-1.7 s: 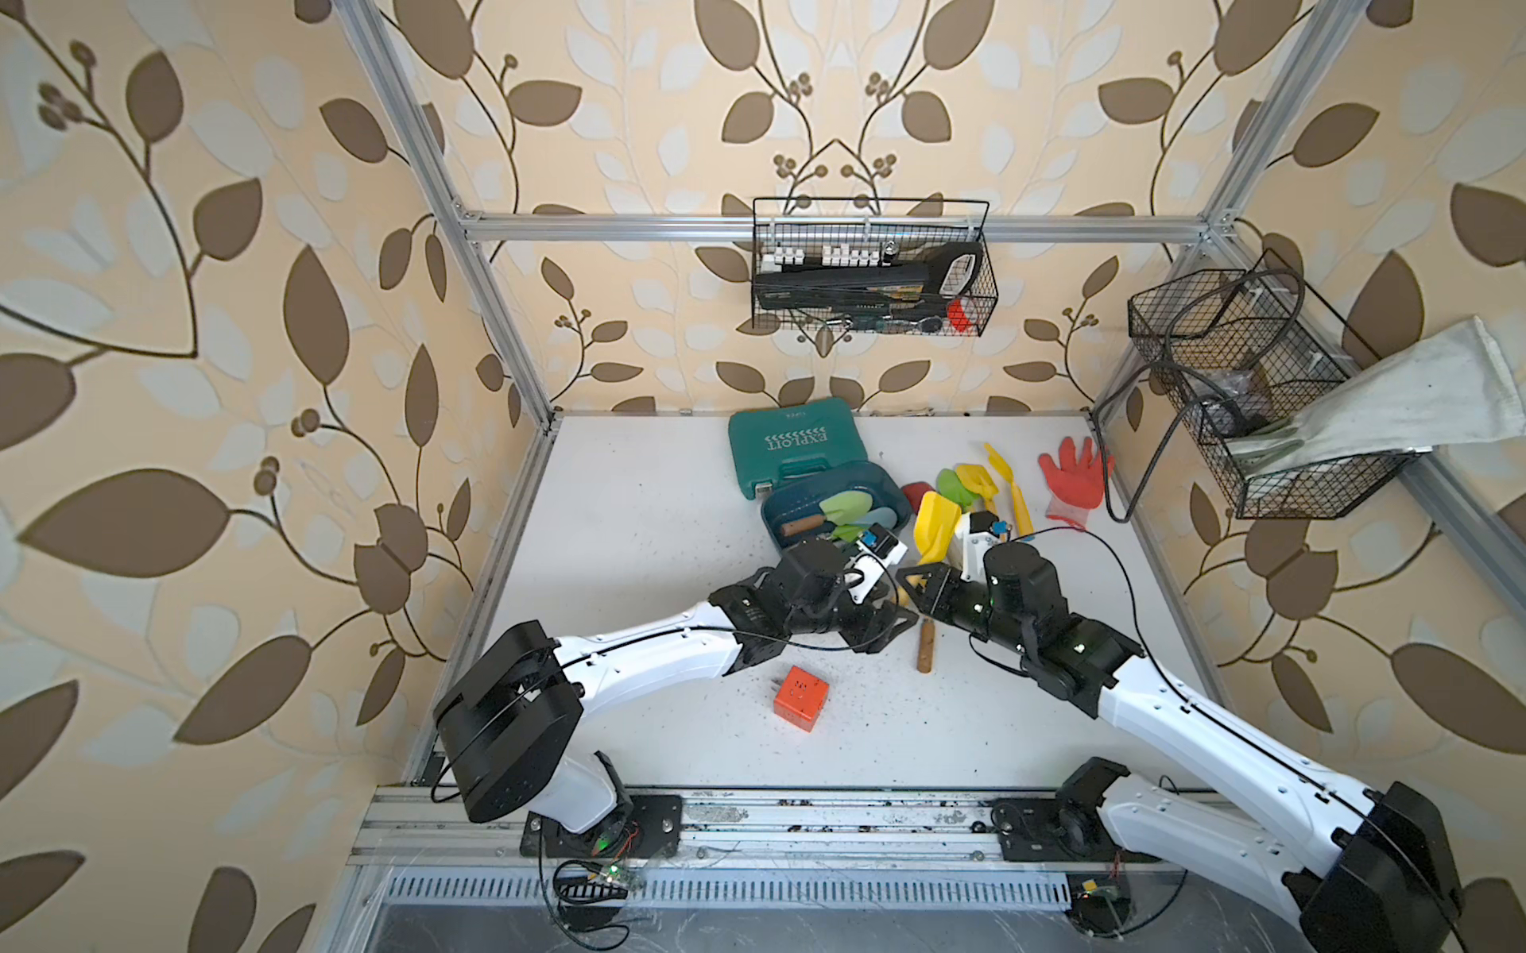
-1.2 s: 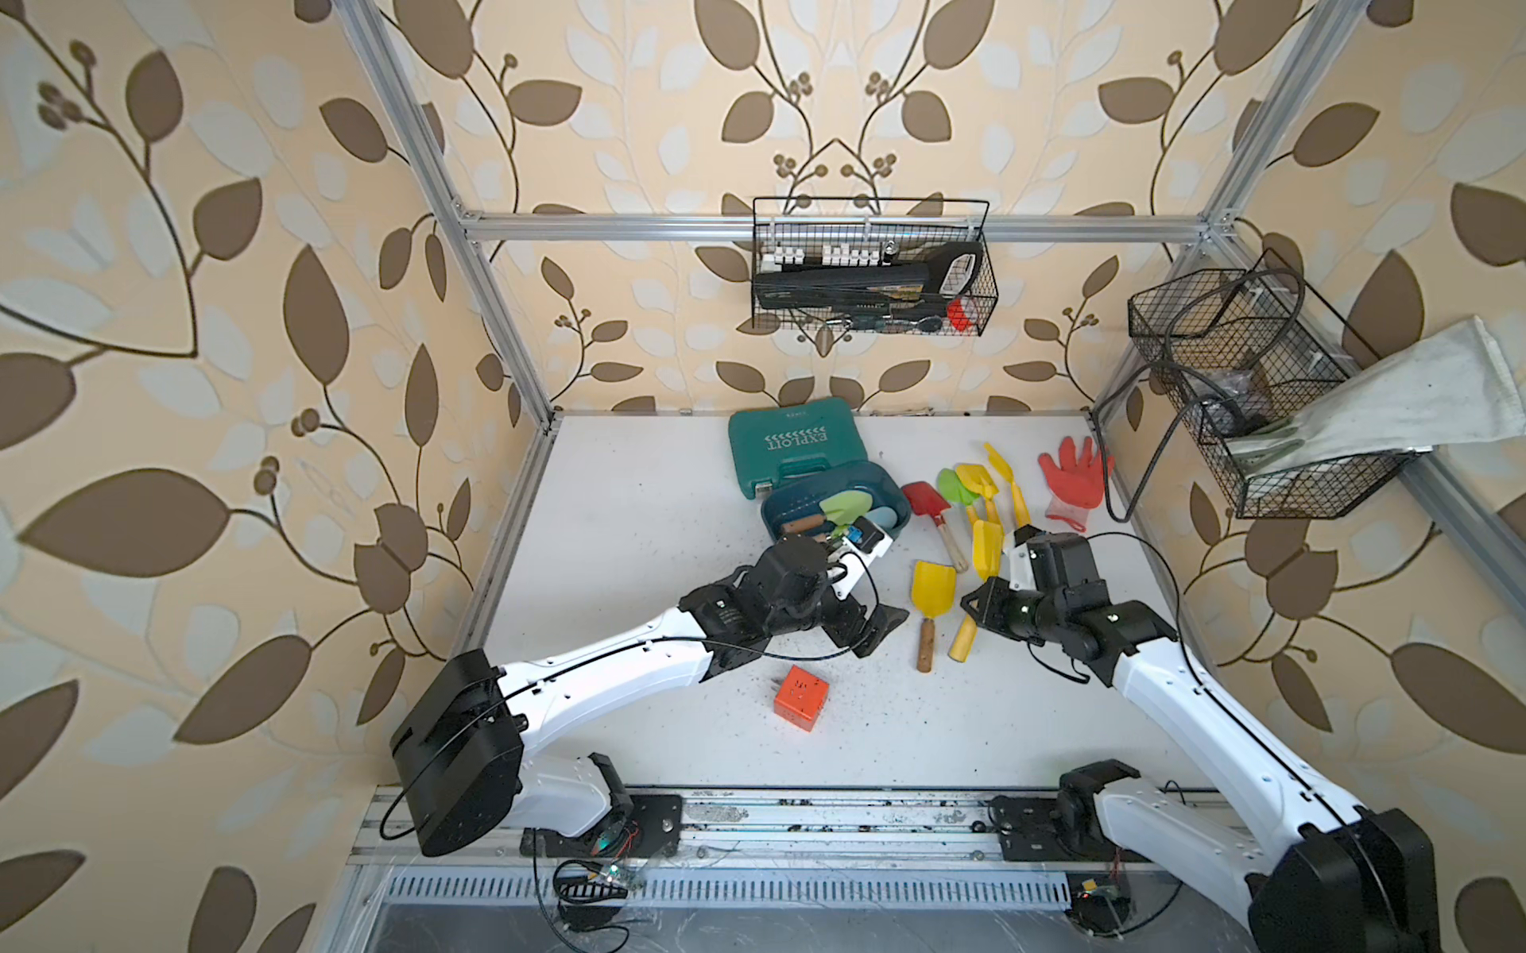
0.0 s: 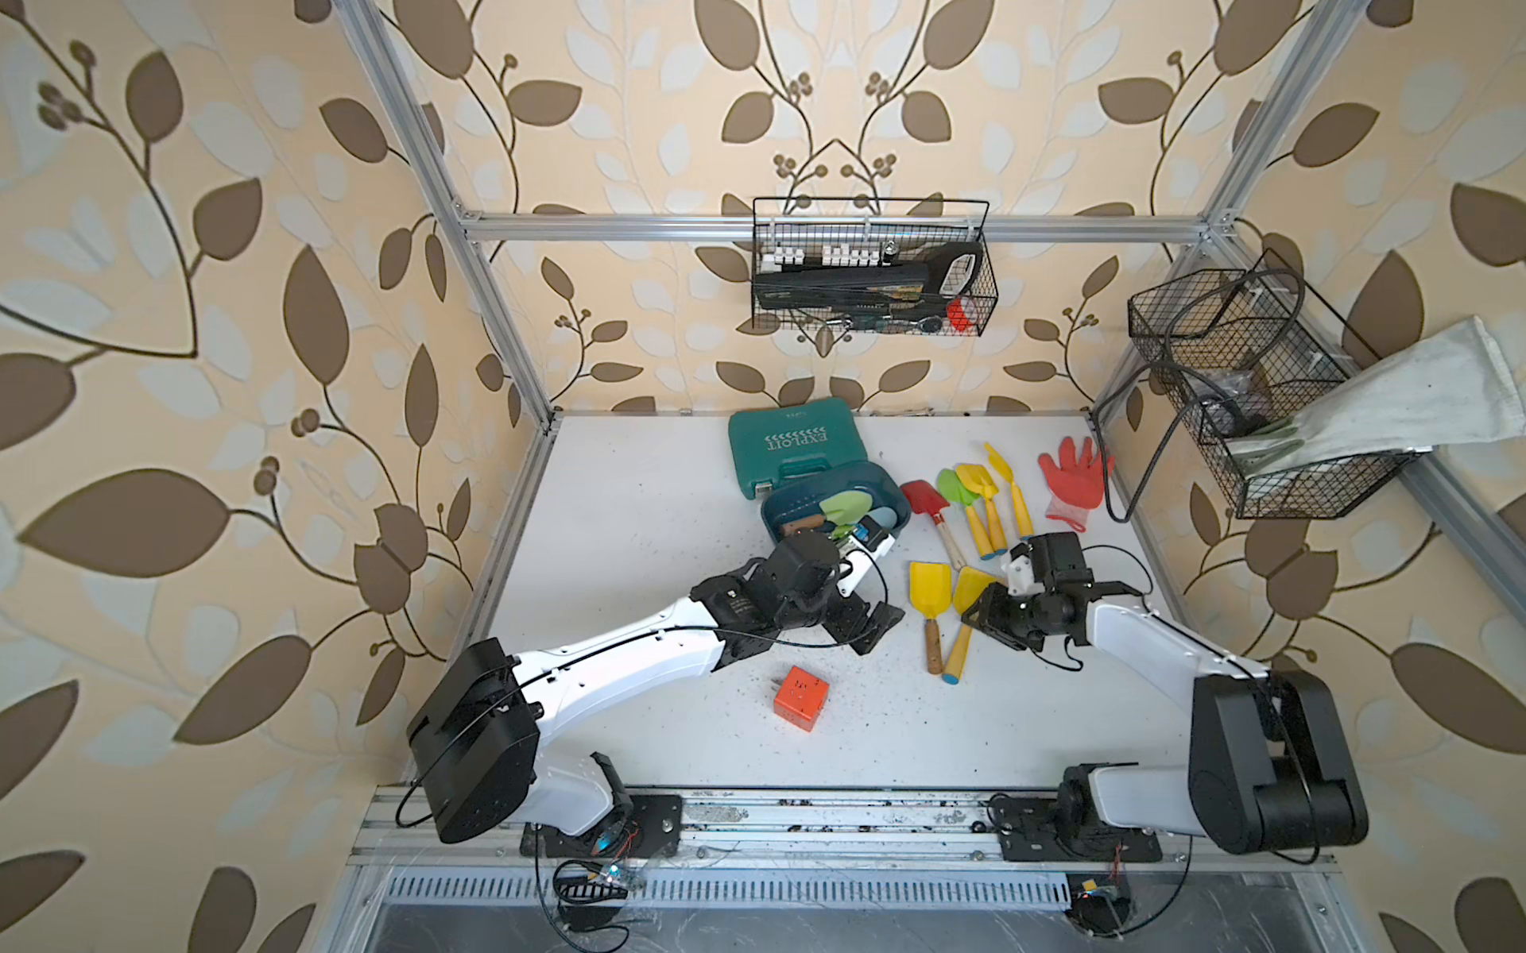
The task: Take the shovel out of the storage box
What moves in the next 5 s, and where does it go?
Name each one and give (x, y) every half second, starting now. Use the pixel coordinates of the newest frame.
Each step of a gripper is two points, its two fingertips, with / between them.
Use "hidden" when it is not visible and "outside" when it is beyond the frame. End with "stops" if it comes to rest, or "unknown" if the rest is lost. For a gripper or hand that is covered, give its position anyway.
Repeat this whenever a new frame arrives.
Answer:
left gripper: (904, 612)/(880, 581) (886, 593)/(865, 569) (849, 549)/(838, 525) (832, 524)/(817, 510) (835, 530)/(820, 514) (830, 542)/(814, 524) (833, 544)/(816, 526) (834, 543)/(817, 527) (830, 548)/(812, 531) stops
right gripper: (961, 615)/(982, 631) (975, 563)/(987, 583) (966, 547)/(978, 569) stops

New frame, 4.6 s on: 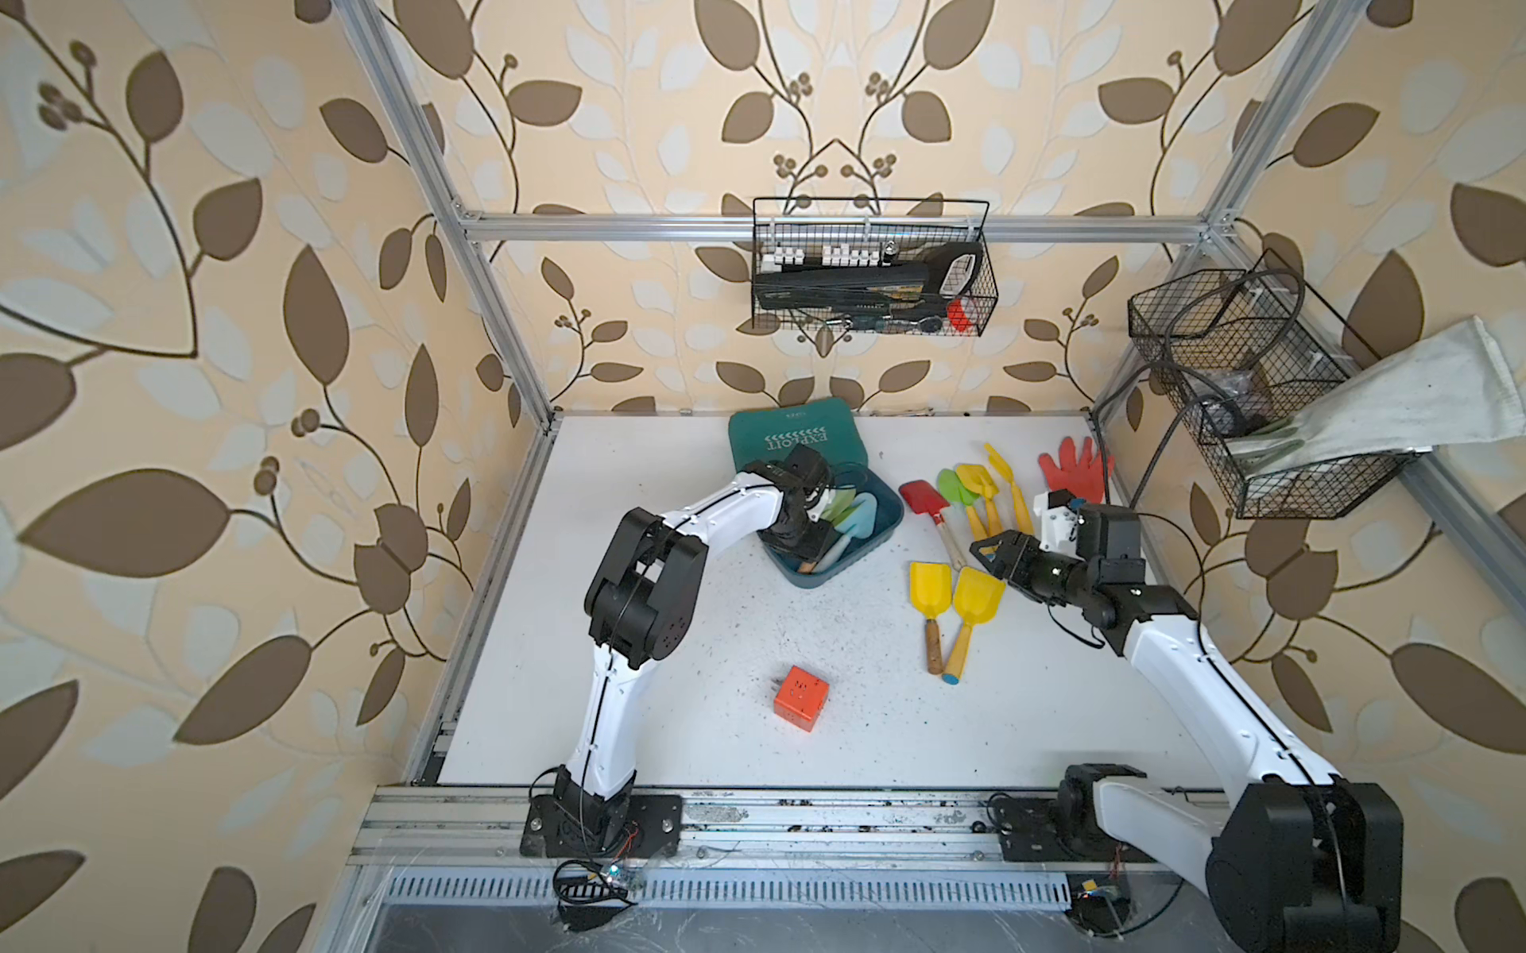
bright green trowel with wooden handle: (830, 531) (833, 538) (833, 543) (829, 540) (824, 537) (819, 534) (814, 532) (830, 526) (852, 520) (878, 523) (899, 527)
left gripper: (825, 553)/(806, 536) (820, 547)/(802, 530) (815, 554)/(798, 538) (813, 564)/(798, 551) (811, 564)/(797, 553) (808, 563)/(795, 553) (804, 562)/(792, 553) (818, 561)/(807, 551) (837, 560)/(827, 549) (860, 563)/(850, 551) (880, 568)/(872, 556)
right gripper: (968, 546)/(980, 567) (968, 547)/(980, 568) (968, 548)/(980, 569) (968, 548)/(980, 569) (968, 548)/(979, 570) (967, 549)/(979, 571) (966, 550)/(978, 572) (957, 550)/(972, 574) (946, 550)/(964, 576) (916, 563)/(917, 585) (888, 568)/(881, 589)

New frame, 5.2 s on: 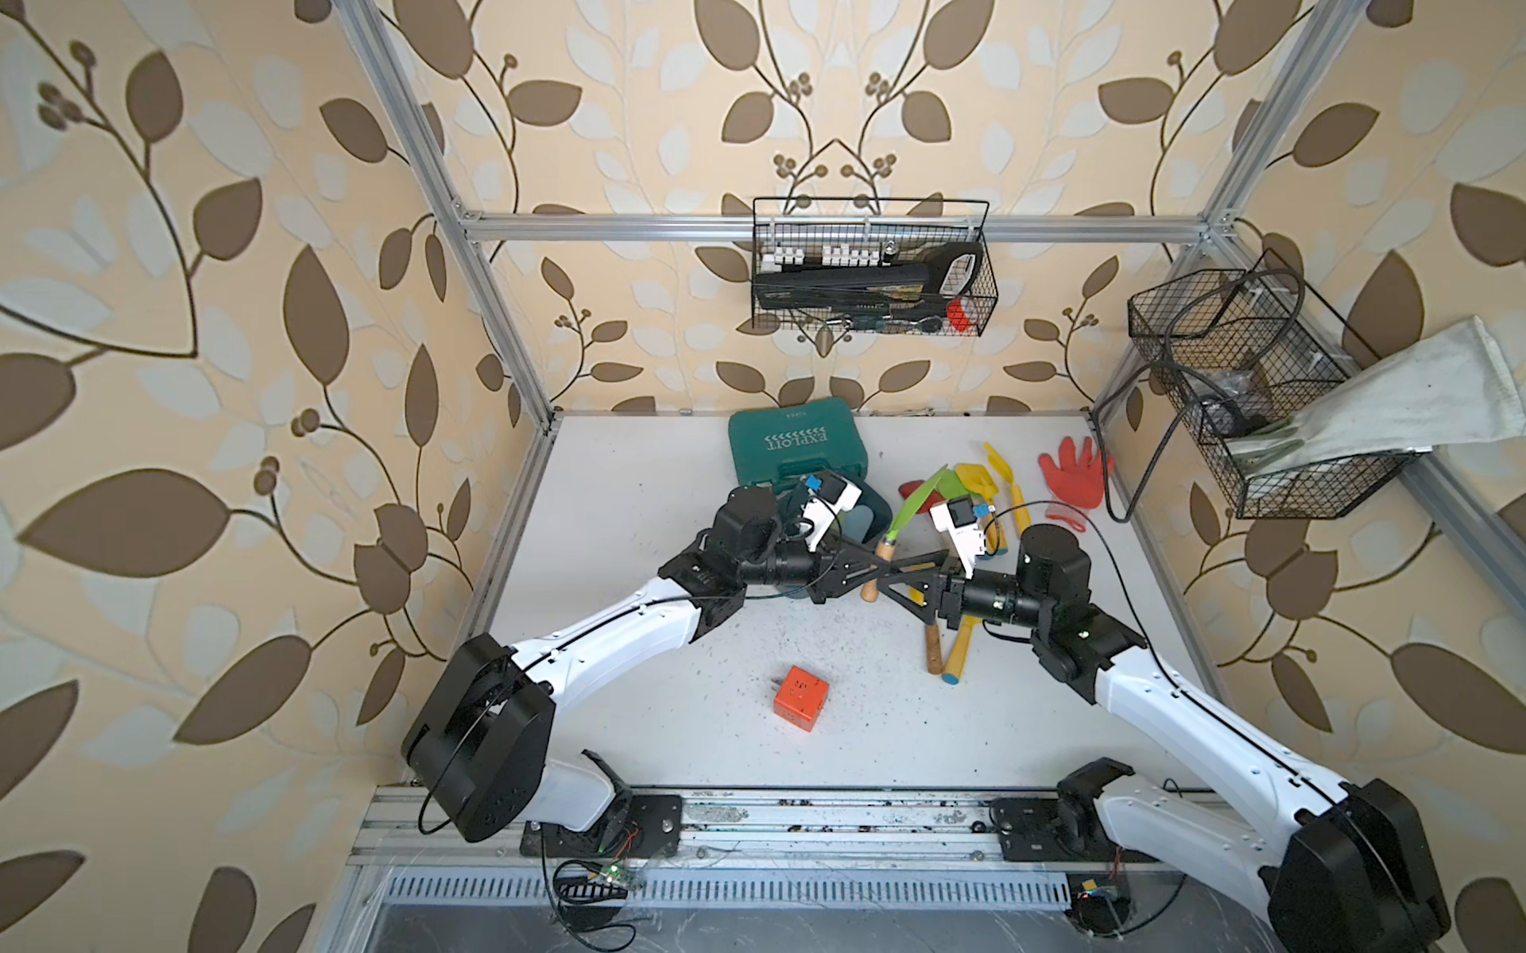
bright green trowel with wooden handle: (906, 527) (910, 525) (911, 524) (911, 524) (938, 530) (1005, 545) (1020, 562) (1022, 580) stops
left gripper: (887, 569)/(880, 558) (891, 569)/(883, 558) (892, 569)/(885, 558) (881, 580)/(879, 552) (868, 588)/(866, 552) (864, 580)/(850, 555) (859, 578)/(843, 554) (854, 577)/(838, 553) (851, 577)/(835, 553) (847, 577)/(832, 553) (834, 570)/(821, 547)
right gripper: (880, 565)/(877, 588) (876, 568)/(870, 588) (875, 574)/(868, 588) (875, 574)/(868, 588) (904, 580)/(900, 595) (977, 595)/(981, 611) (996, 607)/(1005, 622) (1001, 618)/(1016, 631) (1003, 623)/(1025, 636) (1004, 600)/(1022, 619) (981, 565)/(993, 587)

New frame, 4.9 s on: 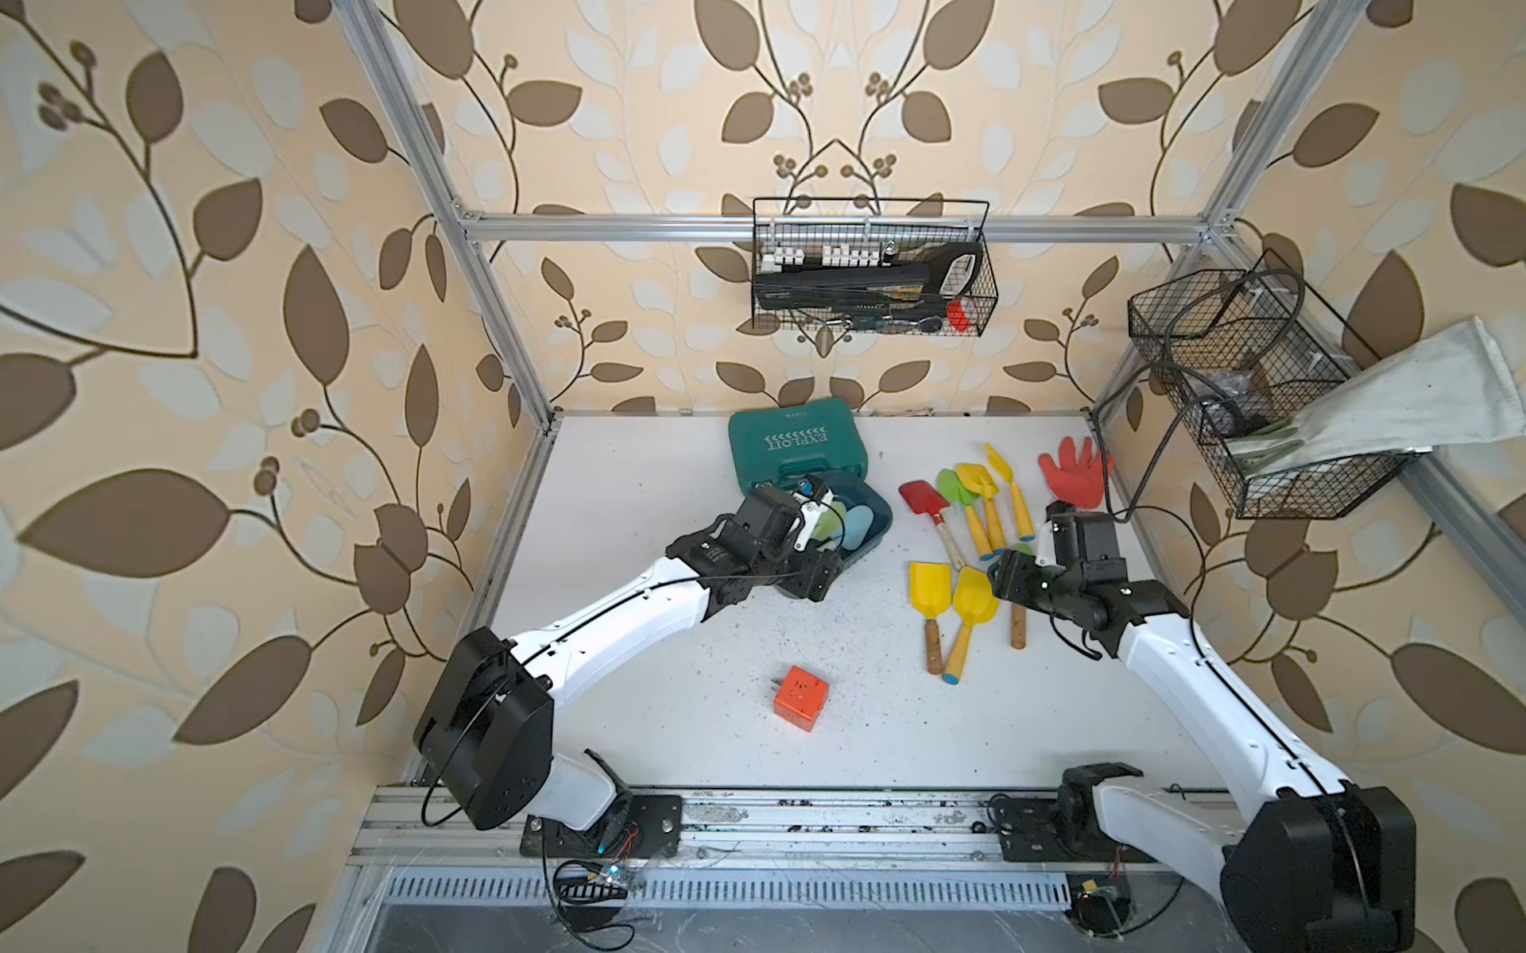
light blue trowel: (835, 538) (835, 538) (835, 538) (827, 538) (824, 539) (819, 543) stops
left gripper: (837, 574)/(825, 550) (823, 555)/(804, 536) (825, 558)/(806, 541) (818, 560)/(799, 546) (816, 560)/(797, 546) (808, 563)/(789, 548) (806, 565)/(787, 550) (806, 569)/(787, 555) (799, 577)/(780, 562) stops
right gripper: (987, 567)/(999, 588) (956, 555)/(970, 581) stops

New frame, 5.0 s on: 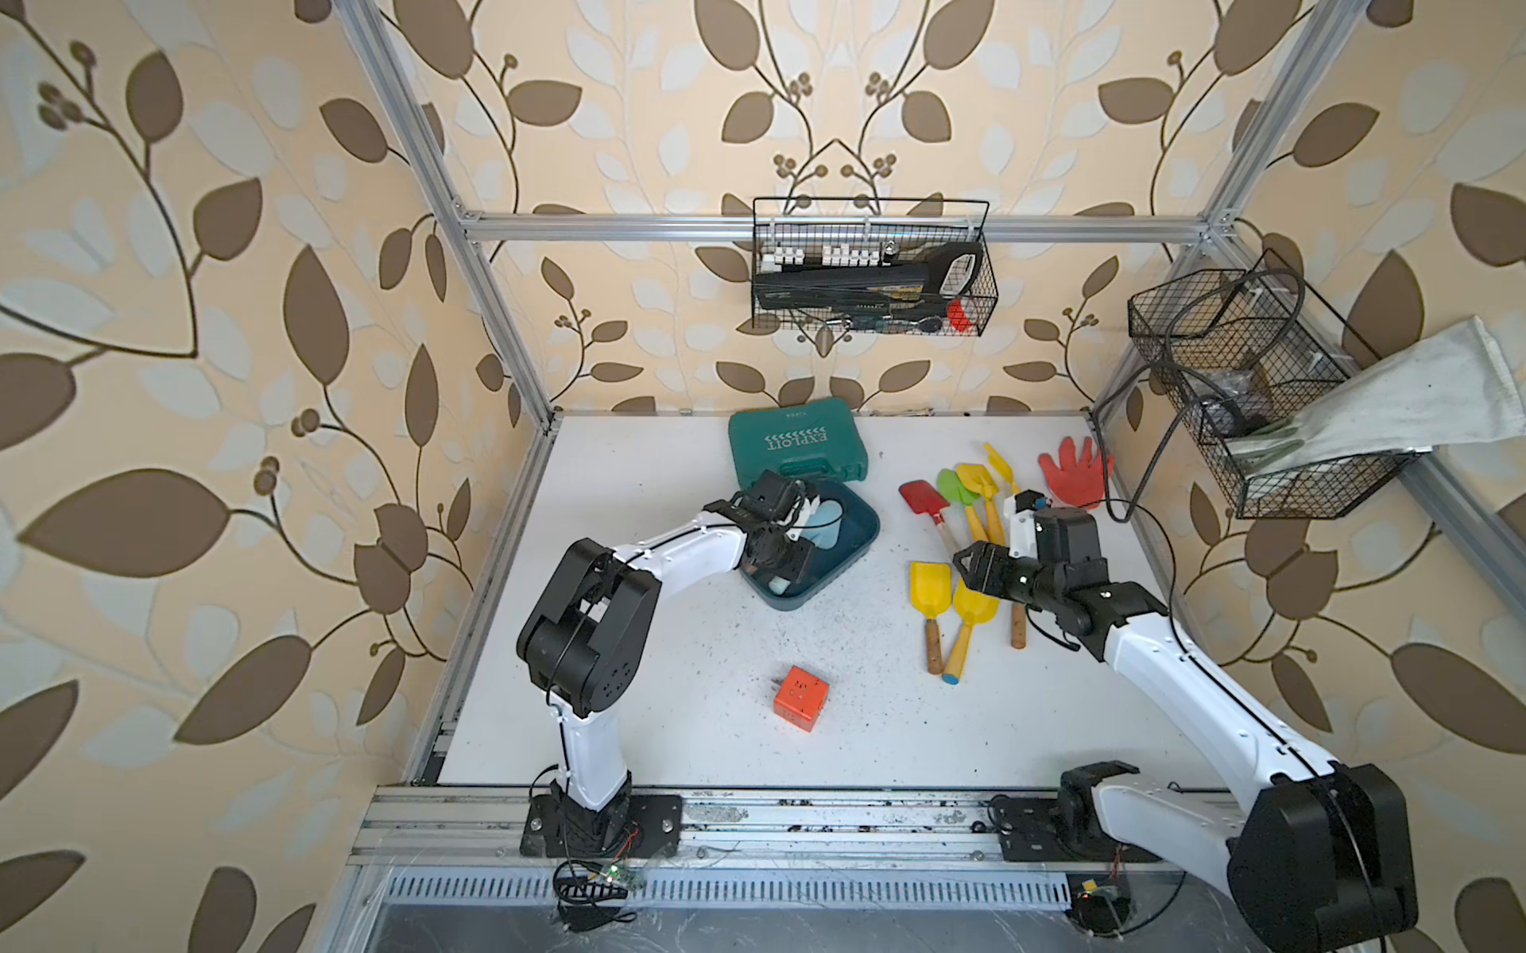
light blue trowel: (808, 541) (832, 541) (847, 534) (862, 531) (879, 544) (875, 598) (882, 643) (892, 653) (892, 653) (892, 653) (894, 634)
left gripper: (794, 574)/(780, 562) (815, 574)/(801, 562) (830, 573)/(817, 561) (846, 573)/(834, 561) (865, 584)/(850, 569) (881, 590)/(860, 570) (881, 585)/(859, 565) (853, 581)/(833, 561) (835, 581)/(815, 560) stops
right gripper: (951, 555)/(966, 581) (954, 555)/(968, 581) (947, 555)/(965, 587) (937, 553)/(959, 589) (916, 541)/(938, 579) (913, 536)/(933, 574) (917, 546)/(936, 581) (905, 587)/(917, 618) (882, 650)/(892, 679) (877, 669)/(899, 681) (879, 651)/(901, 661)

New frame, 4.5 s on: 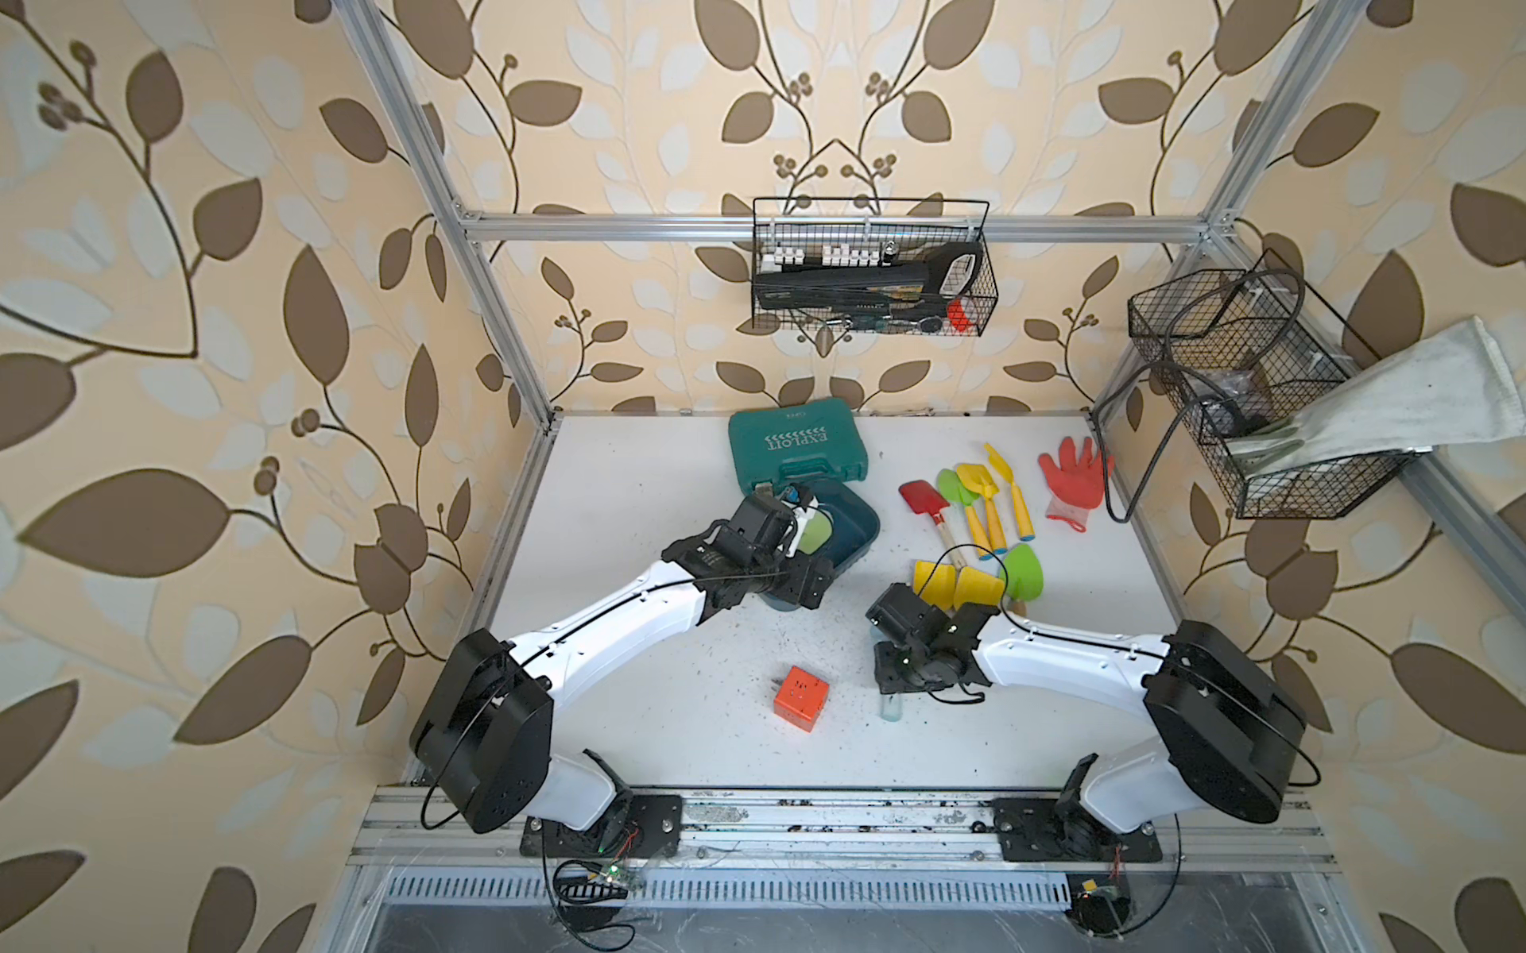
light blue trowel: (892, 653) (894, 634) (896, 615) stops
left gripper: (830, 581)/(811, 560) (828, 581)/(809, 560) (826, 581)/(807, 560) (822, 578)/(803, 557) (814, 562)/(793, 544) (806, 553)/(784, 537) (799, 553)/(780, 538) (800, 551)/(780, 537) (805, 560)/(784, 543) (798, 577)/(783, 557) (789, 586)/(780, 565)
right gripper: (877, 669)/(899, 681) (879, 651)/(901, 661) (881, 632)/(903, 640) (884, 598)/(898, 617) (910, 574)/(920, 600) (926, 569)/(940, 594) stops

